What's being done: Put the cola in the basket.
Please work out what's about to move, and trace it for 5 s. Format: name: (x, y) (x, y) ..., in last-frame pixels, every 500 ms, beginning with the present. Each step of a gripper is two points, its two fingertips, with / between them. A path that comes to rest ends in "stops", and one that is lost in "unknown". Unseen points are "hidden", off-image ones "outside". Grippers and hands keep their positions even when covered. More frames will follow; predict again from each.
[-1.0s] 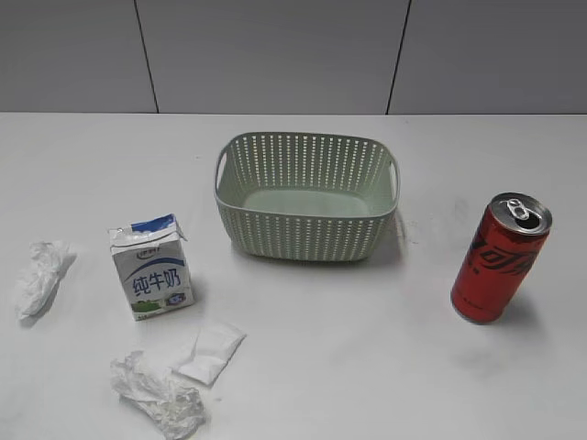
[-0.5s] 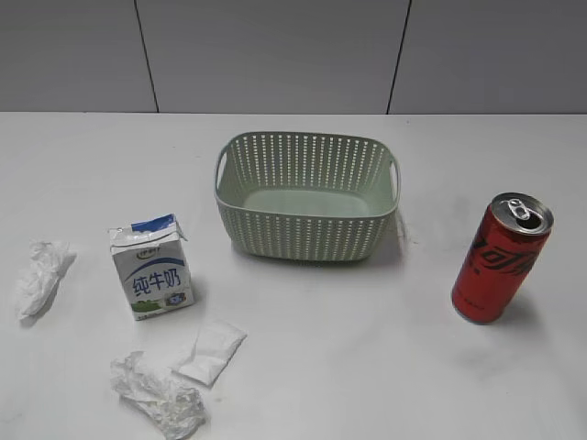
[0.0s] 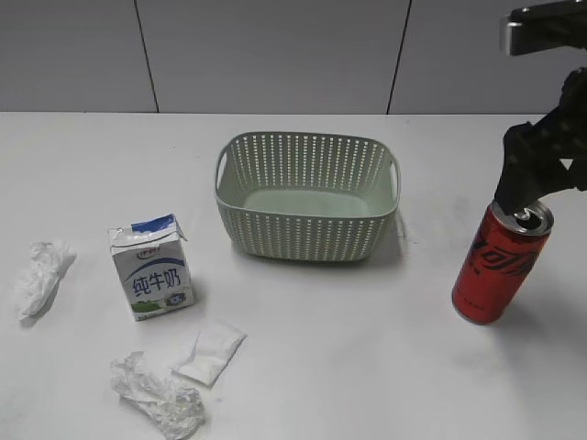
red cola can: (501, 258) (501, 258) (499, 260) (469, 103) (399, 86) (318, 163) (315, 174) stops
robot's right gripper: (515, 207)/(580, 186) (486, 233)/(548, 217) (484, 261)/(531, 251) (486, 124)/(536, 114) (341, 41)/(385, 28) (300, 170)/(335, 154) (296, 181)/(338, 159) (285, 126)/(333, 107) (435, 38)/(490, 36) (555, 80)/outside outside

